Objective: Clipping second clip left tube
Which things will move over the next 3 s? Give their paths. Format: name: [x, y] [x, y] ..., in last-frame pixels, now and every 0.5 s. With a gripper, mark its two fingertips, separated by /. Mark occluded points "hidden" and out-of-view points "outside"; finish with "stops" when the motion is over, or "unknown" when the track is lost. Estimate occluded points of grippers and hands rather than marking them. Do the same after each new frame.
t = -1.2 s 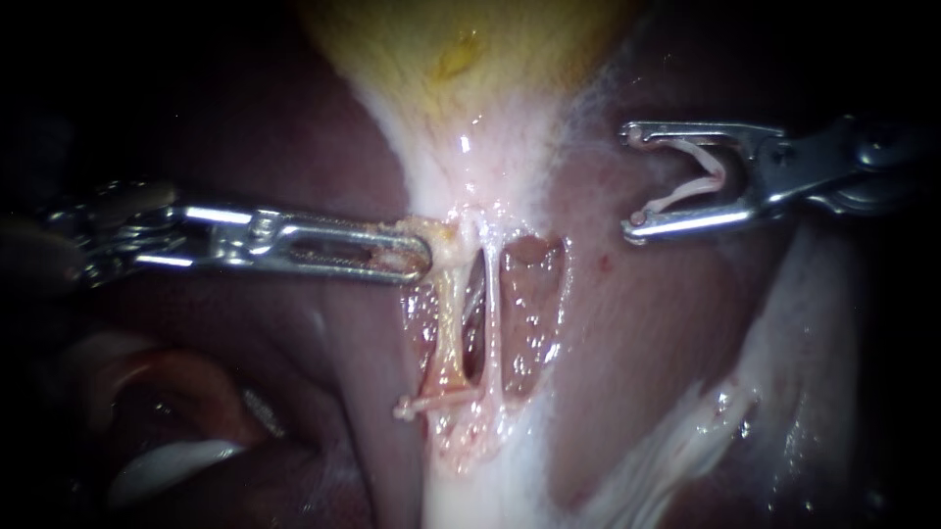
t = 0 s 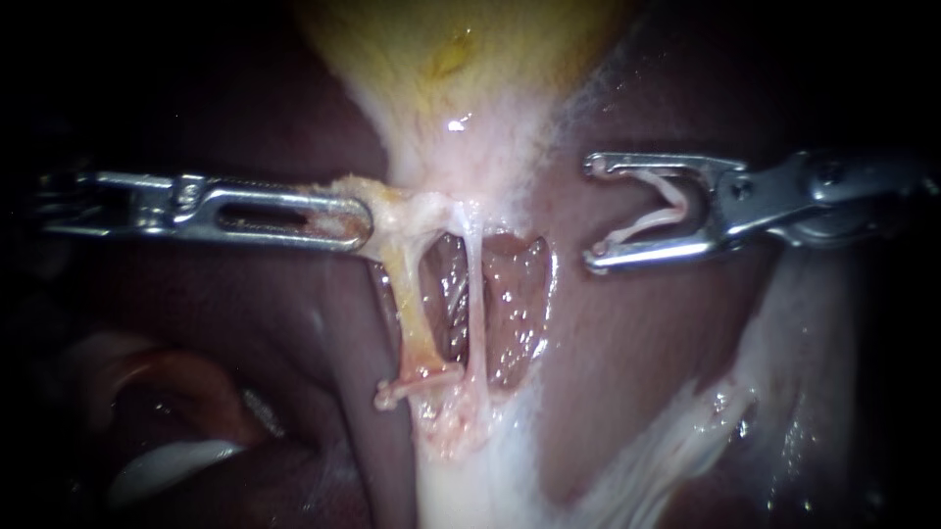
white surgical clip: [644, 210] [537, 292] [472, 332] [444, 359] [416, 379] stops
right gripper: [588, 163]/[587, 262] [487, 245]/[487, 339] [429, 294]/[423, 381] [400, 323]/[393, 410] [365, 357]/[366, 423] [370, 360]/[369, 379] [375, 361]/[373, 382]

